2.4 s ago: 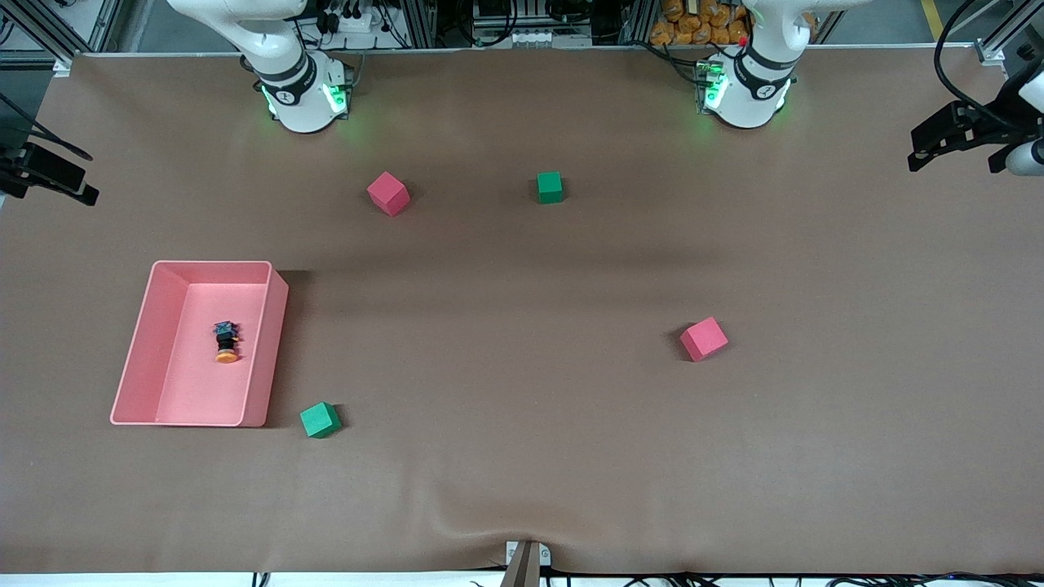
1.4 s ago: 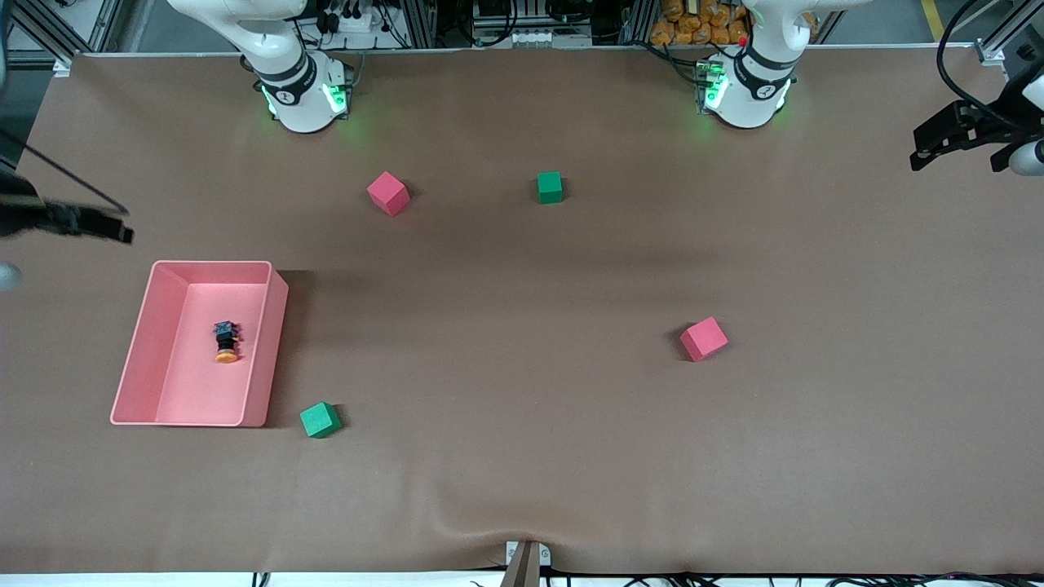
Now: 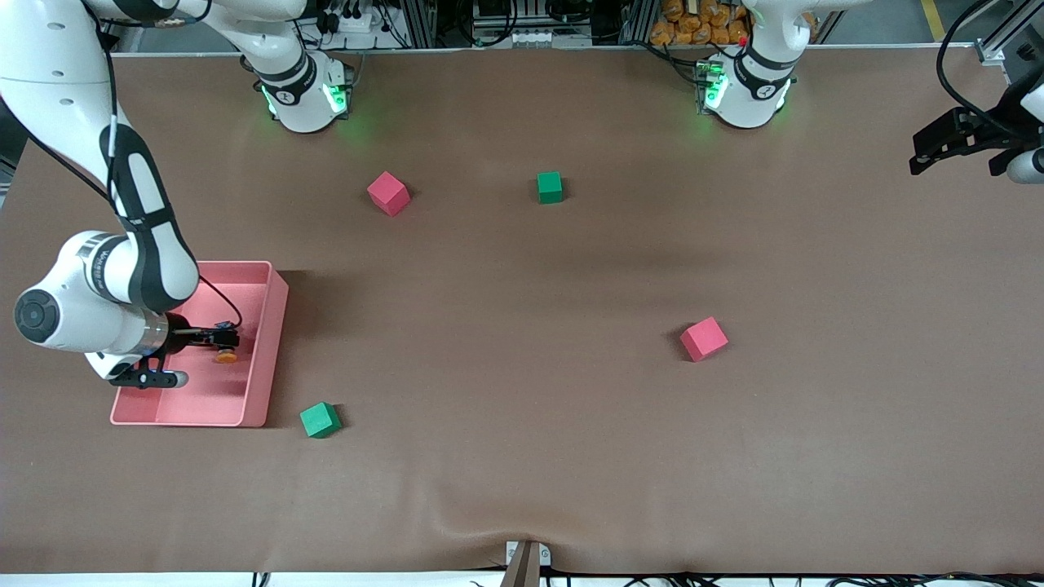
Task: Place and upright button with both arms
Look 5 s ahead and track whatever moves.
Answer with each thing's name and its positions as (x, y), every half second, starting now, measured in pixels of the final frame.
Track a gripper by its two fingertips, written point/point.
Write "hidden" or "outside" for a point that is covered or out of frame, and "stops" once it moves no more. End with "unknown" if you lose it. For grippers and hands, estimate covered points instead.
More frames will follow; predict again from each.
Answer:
black push button with orange cap: (227, 341) (227, 341) (225, 341) (216, 336) (276, 330) (442, 332) (537, 311) (542, 305) (547, 298) stops
robot's right gripper: (194, 340)/(234, 341) (202, 346)/(241, 347) (211, 350)/(236, 350) (195, 345)/(210, 345) (249, 336)/(263, 339) (459, 343)/(475, 347) (529, 314)/(544, 314) (545, 300)/(559, 299) (515, 304)/(559, 306) (366, 312)/(419, 329) (160, 254)/(209, 285)

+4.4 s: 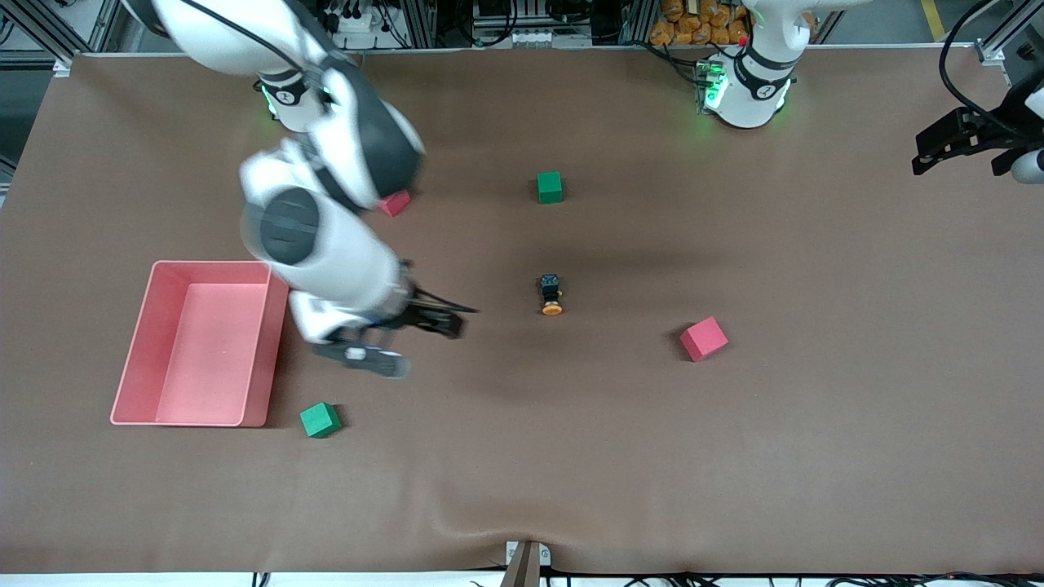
robot's left gripper: (920, 166)/(995, 165) (914, 172)/(988, 171) (808, 225)/(869, 232) (668, 268)/(721, 271) (589, 286)/(636, 283) (538, 296)/(581, 290) (530, 294)/(570, 289) (534, 289)/(565, 285) (539, 284)/(564, 281) stops
robot's right gripper: (399, 318)/(451, 332) (196, 272)/(243, 303) (48, 202)/(112, 220) (55, 212)/(126, 220) (70, 211)/(139, 216) (54, 204)/(121, 207) (43, 200)/(111, 203) (41, 193)/(109, 196) (35, 189)/(104, 192) stops

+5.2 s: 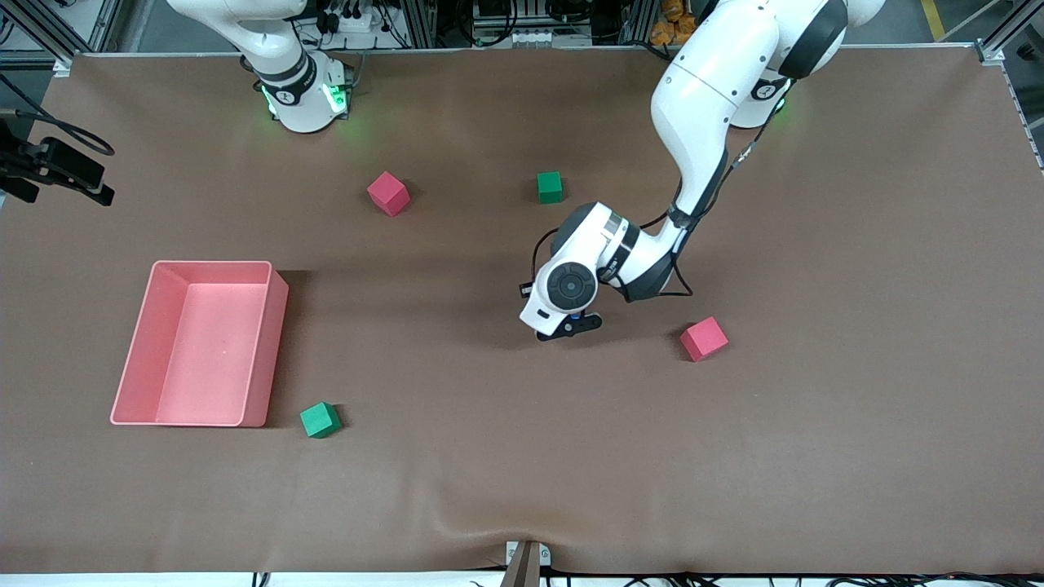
black push button with orange cap: hidden hidden (532, 300) (499, 299) (471, 291) stops
robot's left gripper: (542, 284)/(559, 280) (535, 289)/(553, 283) (524, 294)/(542, 288) (489, 303)/(508, 297) (465, 298)/(484, 295) (465, 296)/(483, 295) (458, 292)/(493, 288) (436, 243)/(475, 229) (459, 206)/(503, 183) (595, 244)/(651, 214) (797, 269)/(860, 240)

